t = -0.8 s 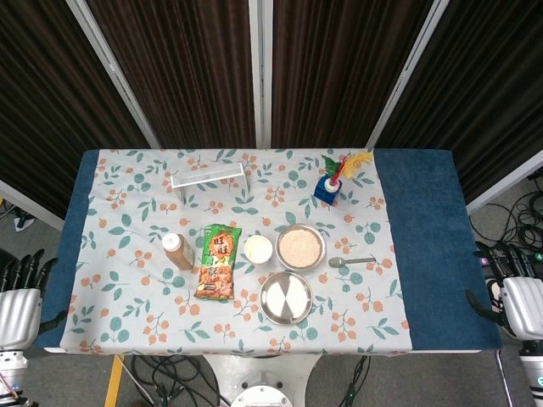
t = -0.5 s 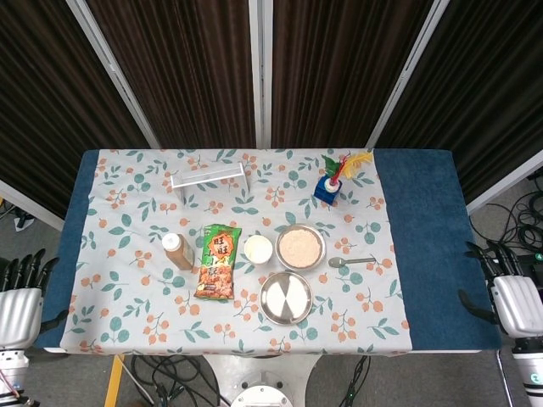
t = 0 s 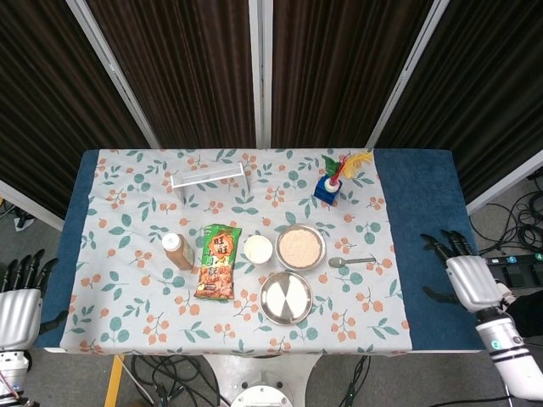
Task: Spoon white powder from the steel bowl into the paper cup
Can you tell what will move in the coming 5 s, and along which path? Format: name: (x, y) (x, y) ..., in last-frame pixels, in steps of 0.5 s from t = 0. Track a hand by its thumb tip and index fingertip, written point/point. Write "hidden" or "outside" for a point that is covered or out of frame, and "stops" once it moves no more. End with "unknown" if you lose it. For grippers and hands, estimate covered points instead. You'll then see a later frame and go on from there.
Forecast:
metal spoon: (350, 261) (350, 261) (350, 261) (350, 261) (350, 261) (355, 259) (356, 254) (337, 240) (316, 239) (307, 240) (310, 240)
right robot hand: (423, 287)/(421, 235) (373, 272)/(367, 250) (361, 266)/(356, 253) (360, 265)/(355, 255) (358, 265)/(354, 258) (363, 263)/(359, 256) (364, 257)/(361, 252) (345, 242)/(342, 236) (322, 238)/(319, 232) (313, 237)/(310, 231) (318, 238)/(314, 232)

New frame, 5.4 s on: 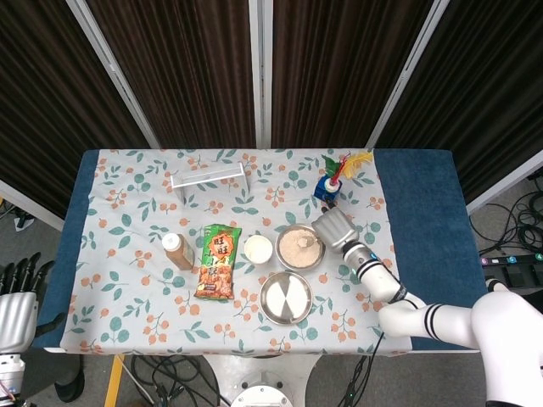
metal spoon: (316, 238) (313, 236) (288, 234) (273, 231) (268, 228) (264, 231) (267, 231) (274, 234) (283, 265) (289, 295) (290, 298)
right robot hand: (327, 238)/(324, 232) (325, 236)/(322, 230) (299, 234)/(294, 228) (281, 230)/(275, 224) (275, 226)/(269, 222) (272, 227)/(266, 223) (274, 228)/(268, 224) (281, 232)/(276, 226) (290, 263)/(283, 254) (297, 294)/(287, 281) (304, 292)/(290, 278)

